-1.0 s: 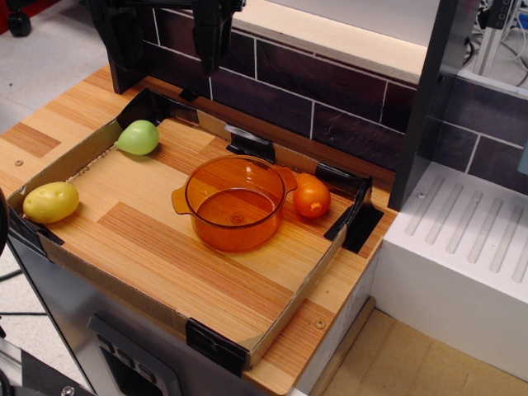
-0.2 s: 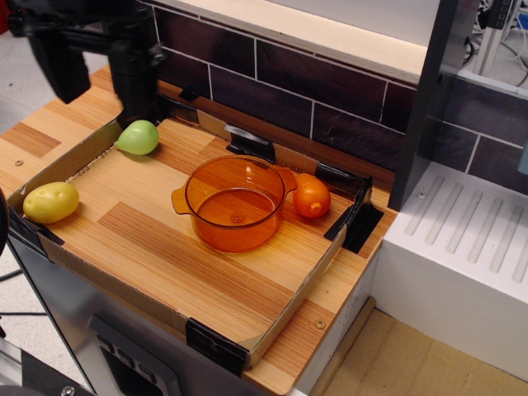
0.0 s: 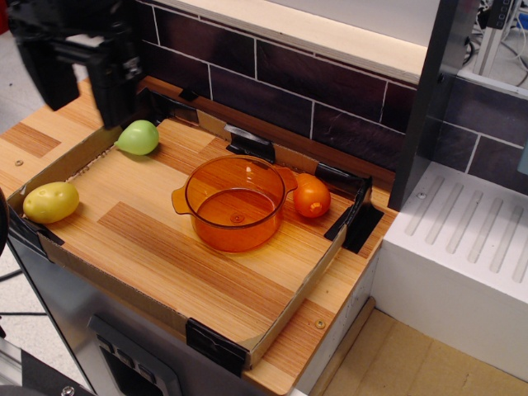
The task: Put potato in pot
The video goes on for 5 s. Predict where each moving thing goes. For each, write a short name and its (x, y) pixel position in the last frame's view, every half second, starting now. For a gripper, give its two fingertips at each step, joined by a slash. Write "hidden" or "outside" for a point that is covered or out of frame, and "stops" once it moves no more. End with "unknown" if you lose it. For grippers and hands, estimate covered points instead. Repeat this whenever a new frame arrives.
yellow potato: (51, 202) (51, 202) (51, 202) (52, 203) (54, 209) (63, 192) (100, 119) (193, 138) (233, 178) (229, 195) (225, 212)
black robot gripper: (63, 106)/(116, 125) (37, 148)/(82, 171) (31, 181)/(71, 208) (34, 187)/(73, 213) (40, 206)/(81, 236) (46, 191)/(87, 210) (81, 130)/(130, 138) (169, 153)/(222, 159) (209, 191)/(260, 199) (186, 151)/(247, 155) (163, 112)/(235, 111)

